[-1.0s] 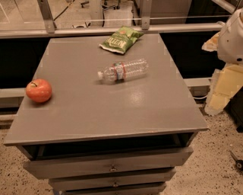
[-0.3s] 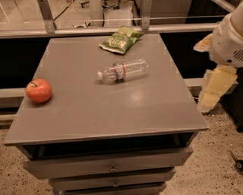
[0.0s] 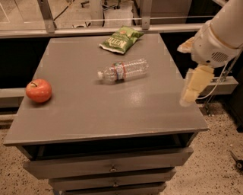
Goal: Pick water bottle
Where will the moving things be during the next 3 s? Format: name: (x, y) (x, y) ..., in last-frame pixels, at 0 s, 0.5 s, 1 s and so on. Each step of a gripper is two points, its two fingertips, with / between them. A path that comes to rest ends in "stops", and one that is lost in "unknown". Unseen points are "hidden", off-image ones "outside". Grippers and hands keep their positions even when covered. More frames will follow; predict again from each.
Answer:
robot gripper: (184, 104)/(178, 49) (160, 96)/(157, 47) (144, 90)/(142, 43) (135, 90)/(134, 47) (129, 90)/(128, 53) (128, 83)/(127, 56) (127, 76)/(126, 59)

